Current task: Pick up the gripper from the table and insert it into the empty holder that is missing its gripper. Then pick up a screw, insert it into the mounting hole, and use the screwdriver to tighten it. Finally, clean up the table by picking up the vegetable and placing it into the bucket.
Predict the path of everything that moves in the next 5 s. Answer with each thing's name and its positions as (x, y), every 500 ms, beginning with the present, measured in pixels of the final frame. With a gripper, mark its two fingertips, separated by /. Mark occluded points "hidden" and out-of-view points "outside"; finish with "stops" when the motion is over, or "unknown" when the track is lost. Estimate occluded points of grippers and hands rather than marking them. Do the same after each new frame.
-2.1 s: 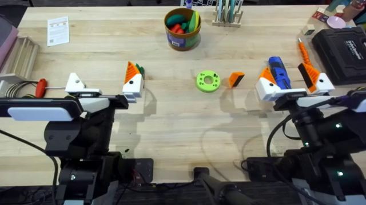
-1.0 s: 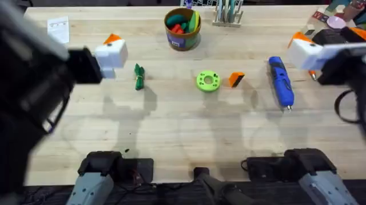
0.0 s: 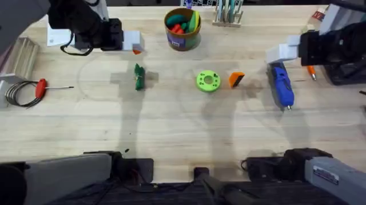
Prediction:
left gripper: (70, 46)/(135, 54) (108, 63)/(149, 67) (116, 67)/(144, 71) (125, 71)/(139, 76) (113, 61)/(128, 67) (95, 52)/(116, 57) (75, 51)/(118, 56) (58, 56)/(128, 61) (52, 80)/(125, 86) (37, 64)/(117, 61) (40, 42)/(118, 33)

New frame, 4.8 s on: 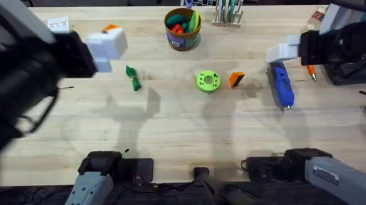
left gripper: (25, 35)/(112, 25) (62, 52)/(129, 45) (97, 58)/(157, 68) (129, 72)/(176, 98) (151, 82)/(188, 120) (153, 83)/(189, 123) stops
right gripper: (272, 61)/(334, 63) (272, 61)/(334, 63) (272, 61)/(334, 63) (272, 61)/(334, 63) (272, 61)/(334, 63) (272, 61)/(334, 63) (272, 61)/(334, 63) (271, 61)/(332, 63) (234, 69)/(268, 63) (225, 75)/(255, 70) (224, 80)/(248, 75)

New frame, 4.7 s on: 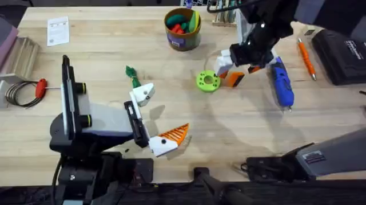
orange gripper finger piece: (236, 79) (236, 79) (236, 79) (235, 78) (237, 72) (226, 51) (206, 54) (196, 68) (189, 83) (181, 98) (172, 98)
right gripper: (222, 78)/(249, 72) (225, 81)/(247, 76) (228, 83)/(245, 79) (230, 81)/(242, 79) (234, 72)/(241, 73) (227, 50)/(230, 56) (209, 54)/(212, 62) (202, 68)/(205, 76) (195, 81)/(199, 88) (186, 95)/(190, 102) (177, 93)/(181, 101)

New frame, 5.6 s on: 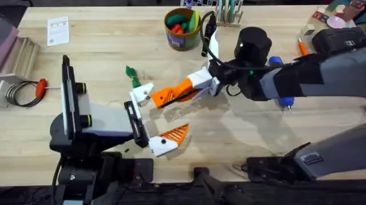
orange gripper finger piece: (166, 97) (164, 97) (163, 96) (162, 94) (160, 92) (158, 91) (159, 94) (159, 92) (159, 92) (162, 99) (164, 106)
right gripper: (172, 93)/(176, 100) (170, 92)/(174, 100) (169, 91)/(173, 99) (168, 90)/(172, 97) (165, 88)/(169, 96) (164, 90)/(168, 97) (165, 93)/(169, 100) (165, 91)/(169, 99) (165, 90)/(168, 97) (168, 97)/(172, 103) (172, 104)/(175, 109)

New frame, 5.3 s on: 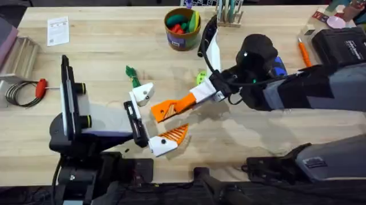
orange gripper finger piece: (166, 110) (164, 106) (162, 102) (159, 99) (156, 96) (152, 94) (150, 92) (151, 92) (152, 93) stops
left gripper: (153, 83)/(188, 123) (152, 83)/(188, 123) (152, 83)/(188, 123) (152, 82)/(188, 122) (151, 82)/(188, 121) (150, 81)/(187, 120) (150, 81)/(187, 119) (152, 82)/(187, 119) (164, 87)/(187, 121) (173, 92)/(188, 122) (173, 92)/(188, 122)
right gripper: (174, 108)/(177, 112) (172, 103)/(175, 109) (169, 99)/(172, 106) (165, 96)/(169, 103) (161, 92)/(165, 100) (156, 89)/(161, 97) (154, 87)/(158, 96) (156, 85)/(161, 94) (164, 76)/(172, 88) (180, 67)/(192, 80) (209, 59)/(232, 67)

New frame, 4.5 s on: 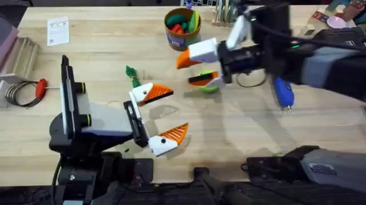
right gripper: (177, 68)/(189, 81) (209, 59)/(232, 68) (208, 59)/(235, 63) (210, 62)/(235, 72) (206, 70)/(226, 78) (206, 72)/(224, 79) (206, 74)/(221, 80) (206, 74)/(220, 79) (205, 71)/(220, 77) (206, 73)/(219, 78) (209, 75)/(216, 77)

